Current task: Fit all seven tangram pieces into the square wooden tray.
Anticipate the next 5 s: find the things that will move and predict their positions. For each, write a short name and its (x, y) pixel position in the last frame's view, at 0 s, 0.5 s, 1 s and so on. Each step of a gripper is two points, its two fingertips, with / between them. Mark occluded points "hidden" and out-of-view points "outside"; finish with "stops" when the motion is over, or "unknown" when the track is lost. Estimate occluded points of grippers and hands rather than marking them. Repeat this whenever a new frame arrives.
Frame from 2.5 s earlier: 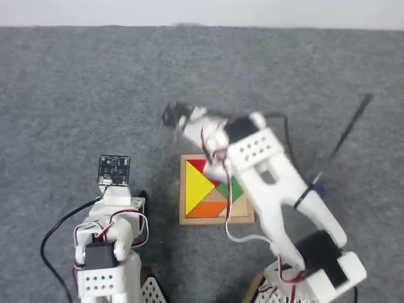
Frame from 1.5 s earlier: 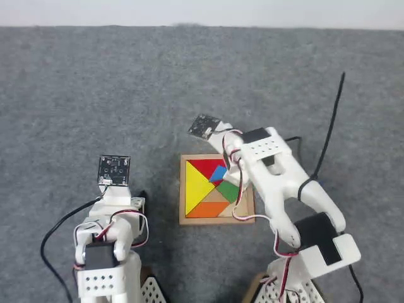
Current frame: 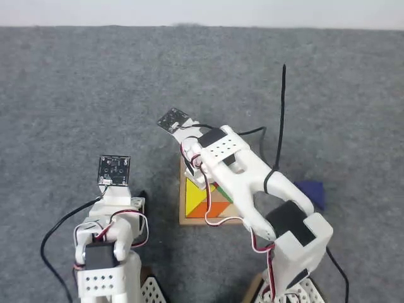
right gripper: (208, 177)/(213, 173) (219, 173)/(223, 169) (230, 169)/(234, 165) (251, 173)/(257, 170) (272, 177)/(279, 174) (294, 181)/(302, 179) (301, 183)/(312, 179) (306, 185)/(318, 180) (309, 190)/(321, 181) (311, 194)/(322, 184) (310, 198)/(318, 191)

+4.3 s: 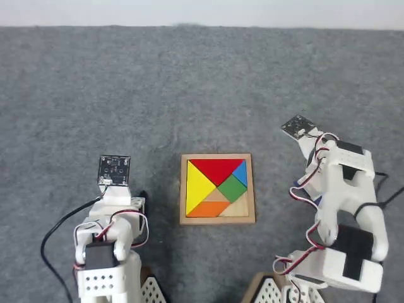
purple triangle piece: (314, 191) (315, 193) hidden (305, 198) (278, 190) (234, 188) (220, 190) (223, 192) (223, 194) (223, 196) (223, 198)
right gripper: (311, 194)/(323, 182) (311, 195)/(321, 186) (309, 199)/(315, 195) (302, 194)/(308, 192) (274, 184)/(281, 184) (231, 182)/(238, 182) (217, 182)/(224, 183) (220, 184)/(226, 184) (220, 186)/(227, 186) (221, 189)/(228, 188) (221, 191)/(228, 190)

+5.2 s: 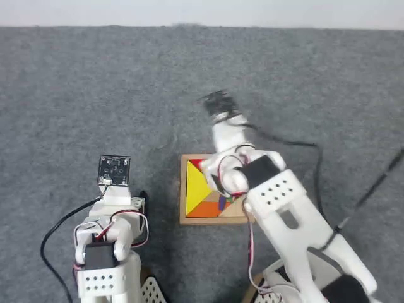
purple triangle piece: (223, 199) (228, 197) (233, 196) (237, 196) (241, 198) (242, 202) (242, 205) (240, 206) stops
right gripper: (221, 192)/(228, 191) (224, 189)/(232, 186) (228, 186)/(236, 181) (233, 185)/(240, 180) (239, 186)/(246, 182) (243, 190)/(249, 187) (245, 194)/(250, 191) (244, 198)/(250, 195) (252, 206)/(258, 203) (243, 213)/(249, 210) (249, 211)/(254, 207)

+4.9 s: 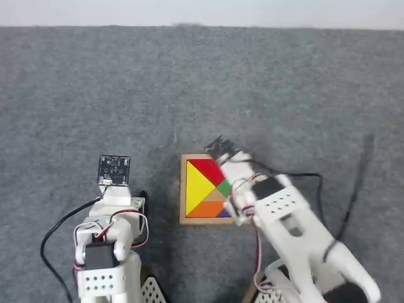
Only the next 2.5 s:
right gripper: (242, 211)/(247, 208) (276, 209)/(283, 207) (297, 208)/(304, 207) (302, 208)/(309, 208) stops

